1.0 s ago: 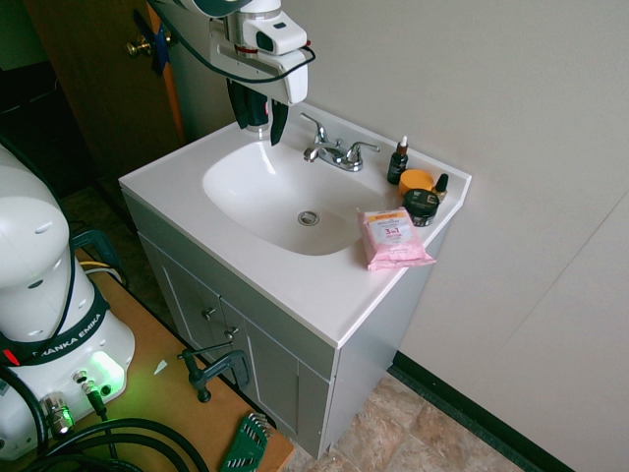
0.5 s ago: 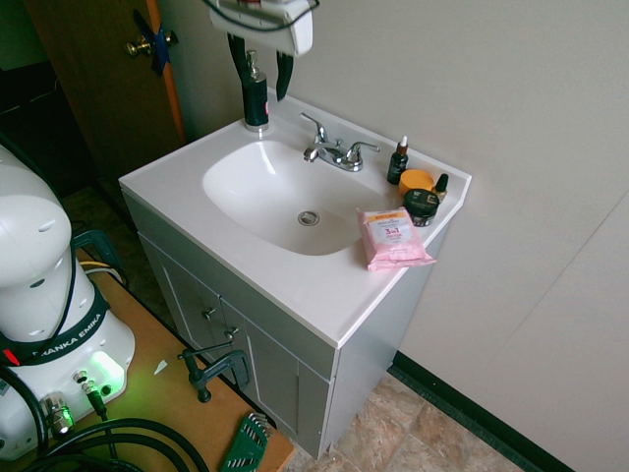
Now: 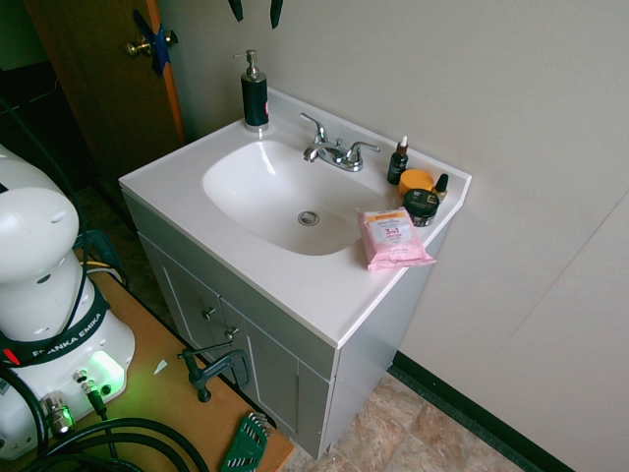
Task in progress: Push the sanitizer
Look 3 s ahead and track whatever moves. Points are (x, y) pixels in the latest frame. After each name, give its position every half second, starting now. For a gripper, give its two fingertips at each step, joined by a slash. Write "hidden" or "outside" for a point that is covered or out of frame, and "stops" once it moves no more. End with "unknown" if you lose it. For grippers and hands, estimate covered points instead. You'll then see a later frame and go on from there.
gripper: (277, 23)/(244, 15) (267, 18)/(238, 13) (251, 26)/(236, 24) (252, 38)/(252, 38) (252, 46)/(252, 46) (251, 52)/(251, 52) (261, 23)/(261, 23)

